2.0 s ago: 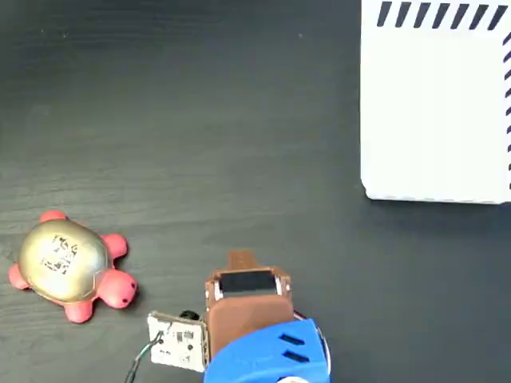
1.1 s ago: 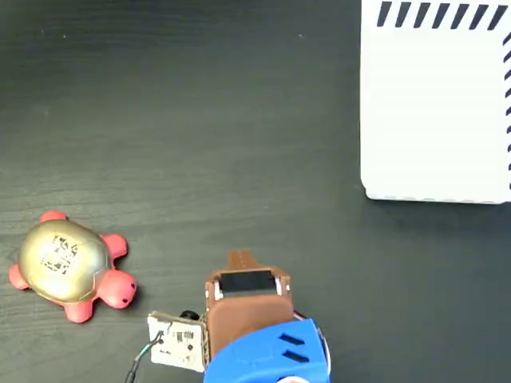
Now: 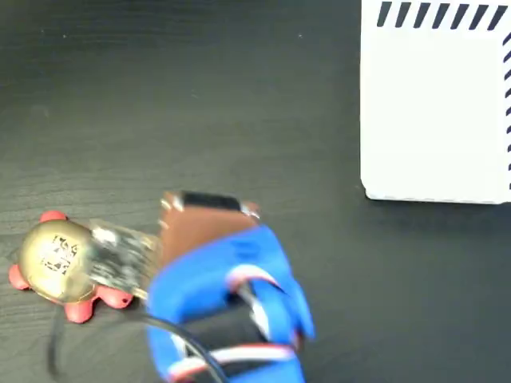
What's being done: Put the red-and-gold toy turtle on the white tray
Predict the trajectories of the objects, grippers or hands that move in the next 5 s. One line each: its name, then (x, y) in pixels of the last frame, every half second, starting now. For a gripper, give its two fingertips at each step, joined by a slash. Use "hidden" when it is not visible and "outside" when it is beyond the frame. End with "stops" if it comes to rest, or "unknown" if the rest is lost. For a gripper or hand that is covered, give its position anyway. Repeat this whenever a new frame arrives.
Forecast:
brown robot gripper: (205, 209)/(205, 219) (143, 224)/(142, 232) (81, 239)/(78, 246) (39, 244)/(33, 252) (34, 243)/(24, 255) (40, 244)/(25, 260) (53, 234)/(29, 267) (83, 210)/(38, 278) (96, 192)/(45, 285) (99, 196)/(48, 290) (97, 198)/(47, 293)

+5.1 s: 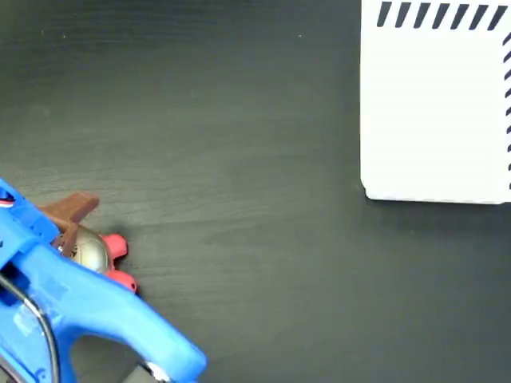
red-and-gold toy turtle: (71, 266) (71, 265) (73, 263) (72, 263) (68, 263) (62, 258) (78, 208) (144, 135) (259, 53) (416, 41) (433, 59)
brown robot gripper: (96, 199)/(46, 294) (98, 204)/(50, 296) (105, 207)/(55, 292) (99, 221)/(55, 292) (88, 227)/(51, 292) (79, 220)/(47, 287) (87, 170)/(68, 241) (142, 94)/(143, 168) (254, 7)/(261, 85) (426, 9)/(405, 74) (446, 27)/(421, 90)

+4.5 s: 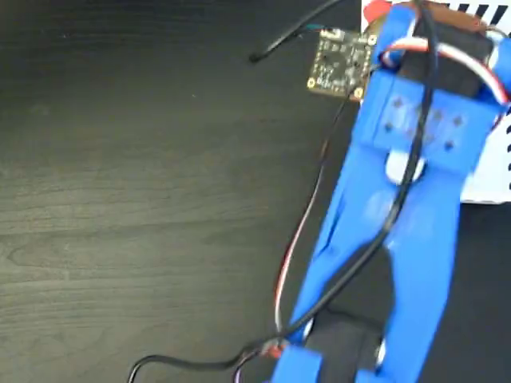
red-and-gold toy turtle: (427, 40) (434, 60) (440, 80) (453, 87) (455, 85) (451, 85) stops
brown robot gripper: (438, 10)/(415, 73) (447, 28)/(422, 91) (457, 47)/(429, 109) (471, 54)/(441, 117) (479, 42)/(442, 116) (480, 32)/(438, 115) (489, 14)/(450, 85) (452, 3)/(434, 46) (315, 70)/(312, 89) (232, 164)/(233, 175) (219, 234)/(221, 242)

